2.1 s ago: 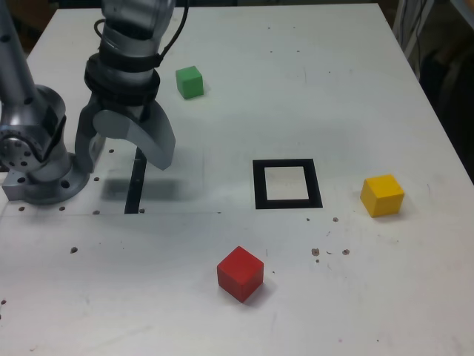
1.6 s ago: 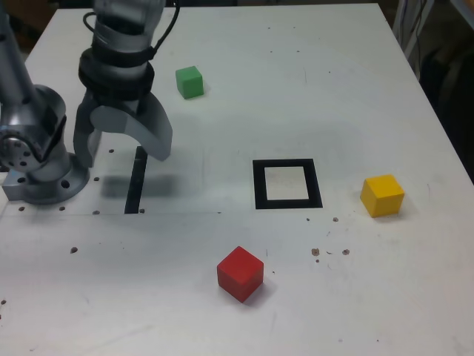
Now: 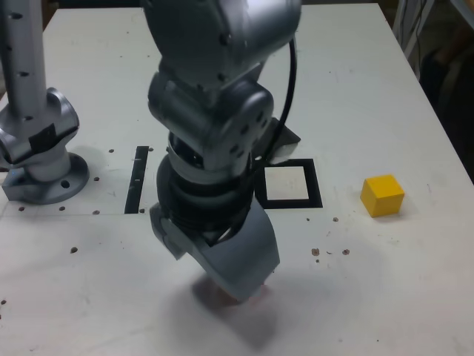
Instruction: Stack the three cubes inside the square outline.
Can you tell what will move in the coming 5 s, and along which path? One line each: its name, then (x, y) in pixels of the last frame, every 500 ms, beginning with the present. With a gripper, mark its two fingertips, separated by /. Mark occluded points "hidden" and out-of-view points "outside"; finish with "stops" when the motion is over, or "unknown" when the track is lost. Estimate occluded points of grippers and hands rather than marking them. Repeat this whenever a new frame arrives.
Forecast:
red cube: (240, 274) hidden hidden hidden hidden (277, 169) (281, 172) (285, 174) stops
gripper: (253, 295)/(194, 244) (247, 301)/(206, 264) (253, 304)/(219, 274) (240, 283)/(223, 270) (262, 211)/(244, 203) (276, 176)/(259, 172) (282, 180)/(265, 177) (293, 187)/(272, 183) (327, 194)/(267, 179) (364, 159)/(294, 146) (428, 180)/(354, 172)

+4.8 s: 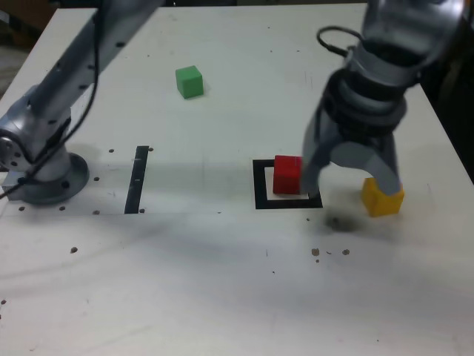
yellow cube: (382, 196) (382, 196) (386, 199) (391, 202) (395, 205) (348, 170) (302, 134) (290, 130) (288, 133) (286, 138) (288, 150)
gripper: (380, 198)/(312, 180) (437, 176)/(365, 171) (420, 207)/(359, 199) (388, 202)/(362, 199) (389, 214)/(375, 213) (373, 191)/(364, 190) (301, 133)/(290, 131) (280, 153)/(270, 151) (279, 149)/(269, 148) (286, 142)/(275, 141) (288, 155)/(276, 153)

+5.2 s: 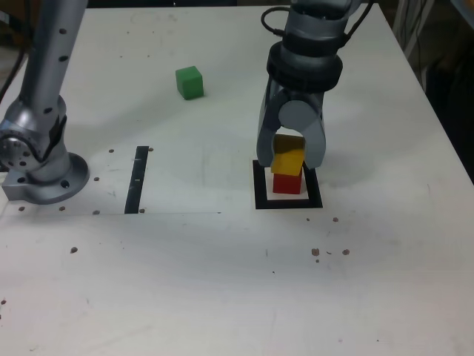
green cube: (190, 82) (190, 82) (190, 82) (190, 82) (190, 82) (191, 82) (192, 82) (199, 75) (212, 56) (225, 36) (254, 76)
gripper: (298, 164)/(277, 161) (345, 166)/(278, 155) (306, 118)/(239, 108) (234, 68)/(177, 70) (219, 75)/(169, 76) (217, 81)/(177, 83) (197, 90)/(179, 91) (192, 93)/(182, 93) (194, 78)/(185, 77) (228, 48)/(216, 47) (268, 88)/(256, 86)

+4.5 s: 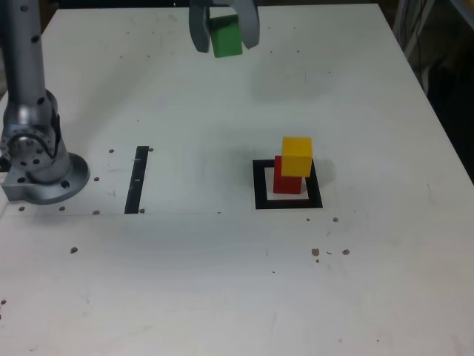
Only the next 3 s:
green cube: (225, 36) (254, 76) (283, 115) (290, 124) (293, 131) (293, 139) (293, 139)
gripper: (228, 48)/(216, 47) (268, 88)/(256, 86) (283, 124)/(270, 121) (289, 134)/(276, 131) (313, 146)/(278, 137) (339, 132)/(269, 116) (267, 94)/(195, 75)

